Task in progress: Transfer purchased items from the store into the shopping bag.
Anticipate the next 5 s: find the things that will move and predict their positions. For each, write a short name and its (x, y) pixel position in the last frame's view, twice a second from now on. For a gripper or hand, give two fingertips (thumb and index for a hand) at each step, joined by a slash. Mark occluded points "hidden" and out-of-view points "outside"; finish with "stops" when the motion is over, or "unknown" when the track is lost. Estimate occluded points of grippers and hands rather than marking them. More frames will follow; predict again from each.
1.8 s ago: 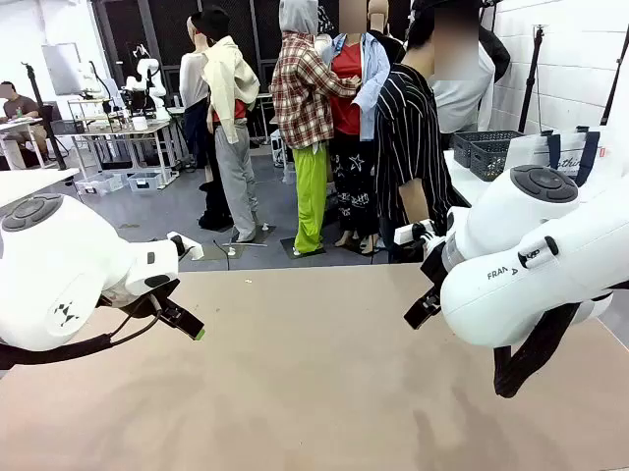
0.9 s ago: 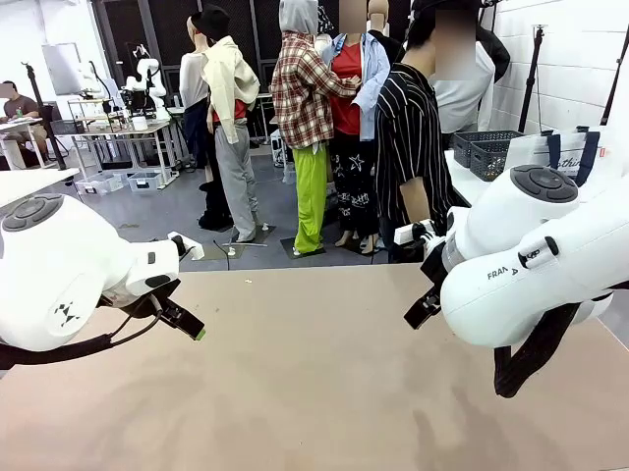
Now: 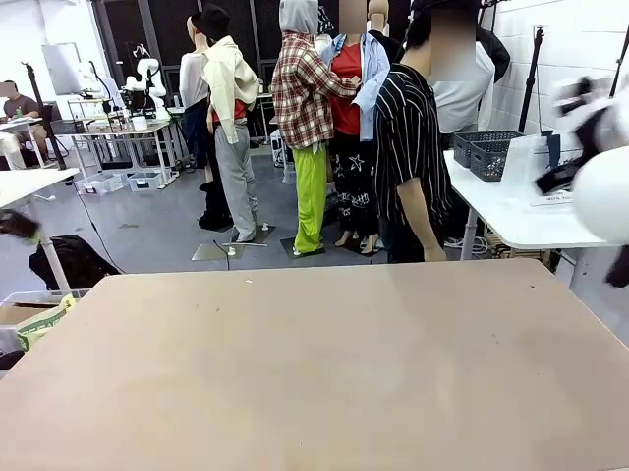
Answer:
white shopping bag with navy handles: (560, 169) (560, 169) (560, 169) (559, 168) (550, 155) (520, 133) (483, 144) (397, 161) (290, 182) (252, 205) (273, 258)
hand on the left: (446, 267)/(439, 276) (471, 204)/(474, 213) (504, 159)/(509, 166) (522, 137)/(528, 142) (507, 135)/(513, 140) (466, 120)/(474, 124) (423, 124)/(433, 127) (349, 134)/(358, 136) outside (283, 162)/(279, 167) (288, 178)/(284, 185)
hand on the right: outside outside outside outside outside outside (431, 232)/(435, 238) (412, 242)/(416, 248) (399, 258)/(405, 262) (410, 266)/(417, 273) outside
robot's left gripper: (38, 240)/outside outside stops
robot's right gripper: (602, 171)/(547, 191) outside outside stops

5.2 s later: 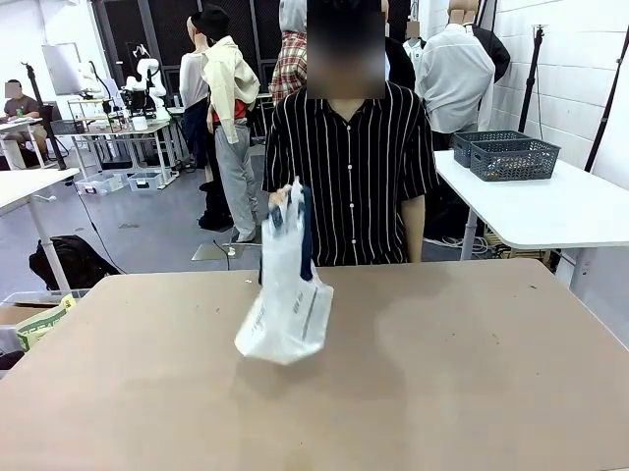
white shopping bag with navy handles: (286, 283) (289, 294) stops
hand on the left: (290, 186)/(286, 194) (292, 194)/(288, 201) outside outside outside outside outside outside (415, 253)/(413, 261) (456, 193)/(457, 204) outside
robot's left gripper: outside outside outside (74, 225)/(32, 229) (116, 228)/(79, 233) (116, 220)/(80, 225) (206, 204)/(178, 212) (231, 200)/(204, 208) (280, 207)/(257, 216) (291, 216)/(269, 224) (291, 224)/(268, 233)
robot's right gripper: outside outside outside (593, 191)/(536, 195) (532, 202)/(480, 208) (535, 200)/(482, 205) (422, 211)/(373, 212) (409, 207)/(359, 208) (353, 223)/(304, 218) (332, 236)/(285, 229) (324, 248)/(277, 241)

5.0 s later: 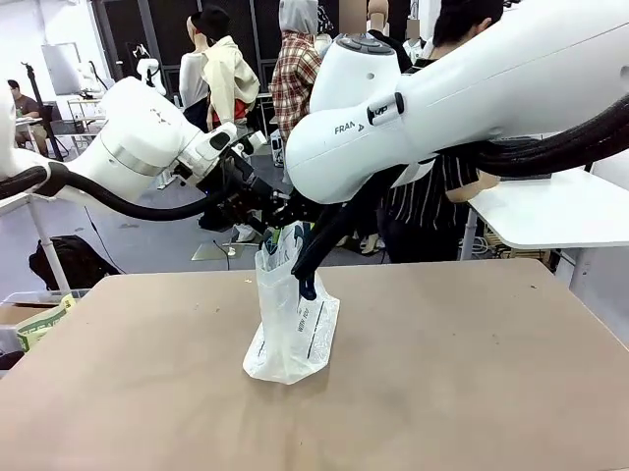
white shopping bag with navy handles: (290, 298) (290, 298) (287, 298) (269, 288) (233, 269) (219, 289) (224, 298) (228, 298) stops
dark grey plastic basket: (514, 160) (514, 160) (514, 160) (512, 158) (510, 153) (494, 157) (469, 167) (433, 183) (394, 200) (388, 221) (398, 249)
brown spiral notebook: hidden hidden hidden hidden hidden hidden hidden hidden (377, 215) (386, 230) (394, 257)
hand on the left: outside outside outside outside outside outside (437, 163)/(433, 173) (397, 180)/(393, 194) (356, 189)/(352, 203) (349, 194)/(342, 211) (354, 211)/(345, 230)
hand on the right: outside outside outside outside outside outside outside outside (409, 177)/(418, 186) (419, 184)/(432, 201) (429, 204)/(445, 225)
robot's left gripper: (291, 224)/(268, 233) (293, 236)/(277, 242) (287, 238)/(281, 240) (259, 236)/(258, 236) (194, 227)/(194, 228) (163, 265)/(162, 265) (175, 264)/(175, 264) (177, 270)/(177, 271) stops
robot's right gripper: (324, 248)/(277, 241) (318, 256)/(285, 252) (309, 256)/(302, 256) (305, 253)/(304, 253) (291, 249)/(290, 249) (272, 263)/(271, 263) (271, 269)/(269, 269) (286, 275)/(285, 275) stops

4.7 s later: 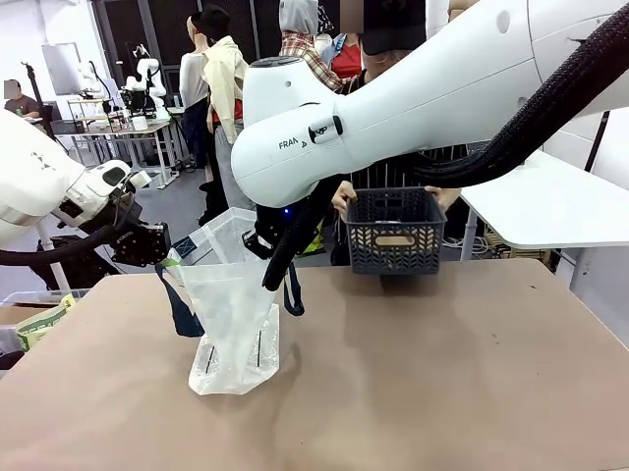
dark grey plastic basket: (395, 231) (400, 261) (404, 291) (405, 297) stops
white and blue marker: hidden hidden (389, 281) (389, 281) (389, 281) (389, 281) (389, 281) (391, 283) (397, 275) (349, 190) (237, 249)
grey pen: hidden hidden (409, 291) (409, 291) (409, 291) (409, 291) (409, 291) (409, 291) (399, 276) (352, 200) (233, 256)
brown spiral notebook: (392, 239) (396, 269) (399, 299) (400, 305) stops
hand on the left: (355, 195)/(346, 214) (354, 221)/(344, 240) (353, 246)/(342, 267) (353, 252)/(342, 272) (353, 252)/(342, 273) (353, 254)/(342, 272) (367, 263)/(355, 276) (397, 279)/(387, 287) (407, 272)/(398, 287) (357, 197)/(352, 211) (239, 247)/(225, 262)
hand on the right: (427, 188)/(441, 210) (431, 214)/(448, 235) (435, 239)/(455, 261) (435, 244)/(458, 270) stops

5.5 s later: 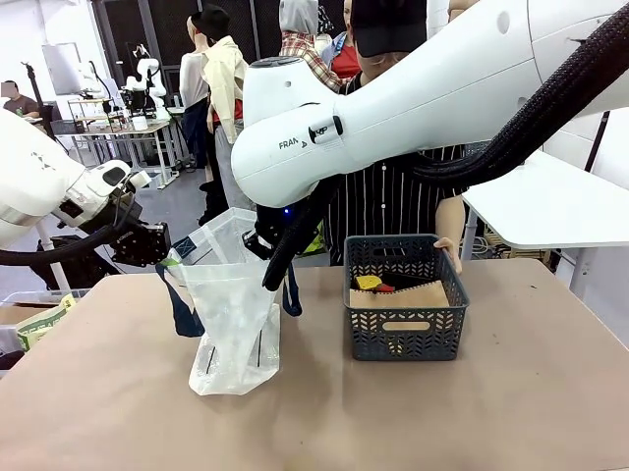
brown spiral notebook: (400, 305) (400, 305) (399, 285) (395, 211) hidden (227, 190) (234, 261) hidden hidden hidden hidden
yellow-handled pliers: (397, 324) (397, 324) (397, 324) (397, 324) (397, 324) (397, 324) (397, 324) (397, 324) (397, 324) (404, 323) (407, 295)
roll of clear tape: hidden hidden hidden (427, 306) (427, 306) (427, 306) (427, 306) (427, 306) (427, 306) (425, 307) (420, 289)
hand on the left: outside (387, 289)/(407, 305) (381, 263)/(389, 281) (372, 184)/(381, 199) outside (231, 161)/(224, 181) (252, 213)/(242, 225) (363, 217)/(353, 232) (407, 286)/(395, 308) (412, 301)/(399, 317) (408, 281)/(397, 296)

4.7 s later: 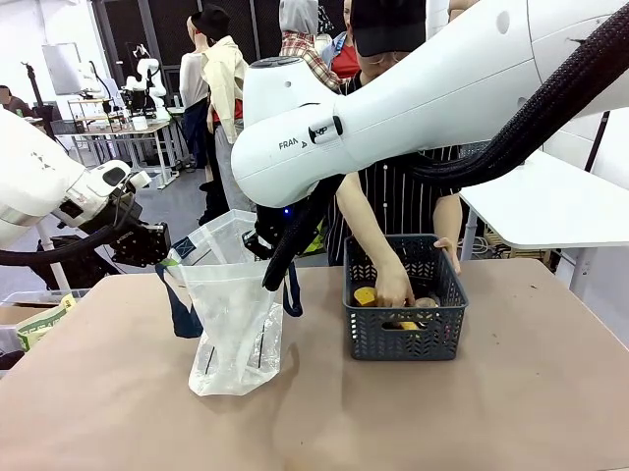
yellow-handled pliers: (408, 323) (407, 277) (374, 189) hidden (224, 252) hidden hidden hidden hidden hidden hidden
roll of clear tape: (425, 307) (417, 277) (375, 203) hidden (243, 257) hidden hidden hidden hidden hidden hidden
black stapler: (407, 284) (407, 284) (407, 284) (407, 284) (407, 284) (407, 284) (407, 284) (408, 285) (406, 276) (371, 235) (262, 219)
hand on the left: (413, 302)/(399, 316) (405, 266)/(395, 282) (366, 196)/(361, 208) outside (238, 244)/(218, 253) (246, 219)/(237, 232) (362, 237)/(359, 257) (403, 260)/(399, 281) (413, 265)/(405, 289) (380, 221)/(368, 252) (266, 217)/(253, 234)

